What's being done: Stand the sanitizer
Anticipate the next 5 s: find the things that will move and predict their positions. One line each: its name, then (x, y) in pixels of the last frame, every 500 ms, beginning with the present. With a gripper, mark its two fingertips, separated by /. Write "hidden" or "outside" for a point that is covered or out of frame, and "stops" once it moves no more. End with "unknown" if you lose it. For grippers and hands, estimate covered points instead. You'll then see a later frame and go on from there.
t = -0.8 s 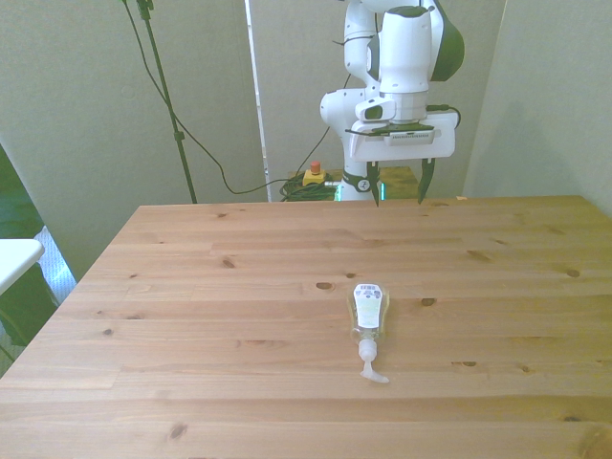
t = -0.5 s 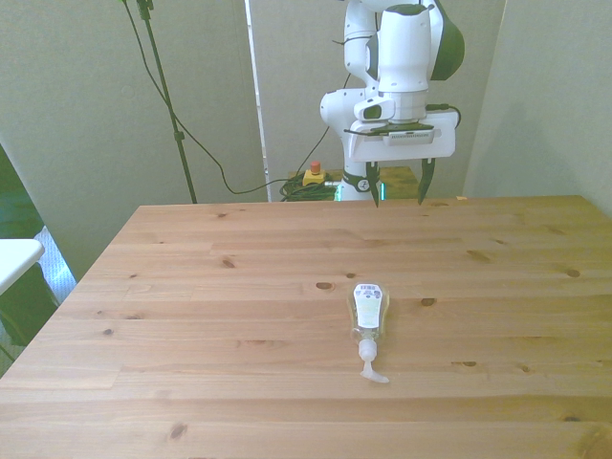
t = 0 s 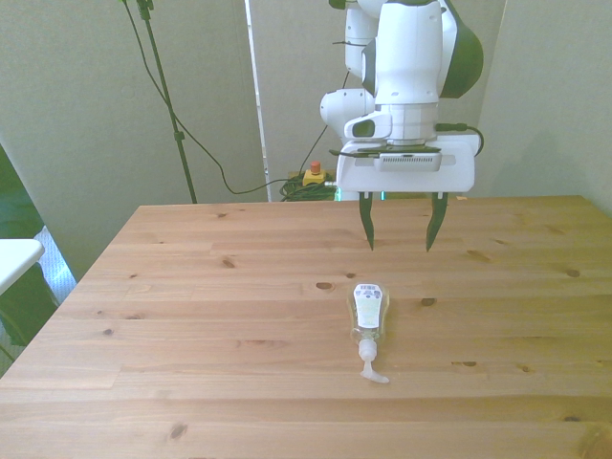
clear sanitizer pump bottle: (368, 323) (368, 323) (368, 323) (368, 323) (368, 323) (364, 323) (371, 327) (382, 331) (372, 330) (363, 329) (363, 329)
robot gripper: (372, 251)/(427, 251) (341, 313)/(402, 321) (338, 352)/(398, 363) (335, 362)/(390, 373) (335, 366)/(380, 374) (348, 369)/(368, 372) (349, 364)/(365, 366) (353, 351)/(371, 353) (348, 318)/(366, 323) (345, 295)/(361, 303) (351, 290)/(371, 299)

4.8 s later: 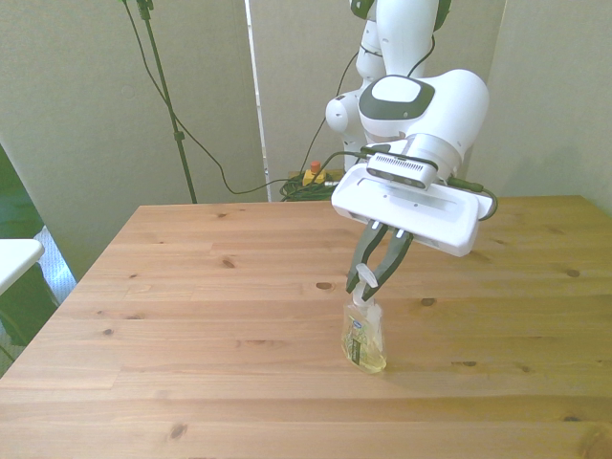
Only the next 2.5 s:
robot gripper: (348, 293)/(363, 301) (354, 287)/(384, 296) (360, 281)/(404, 290) (368, 272)/(422, 280) (374, 248)/(426, 249) (363, 229)/(409, 225)

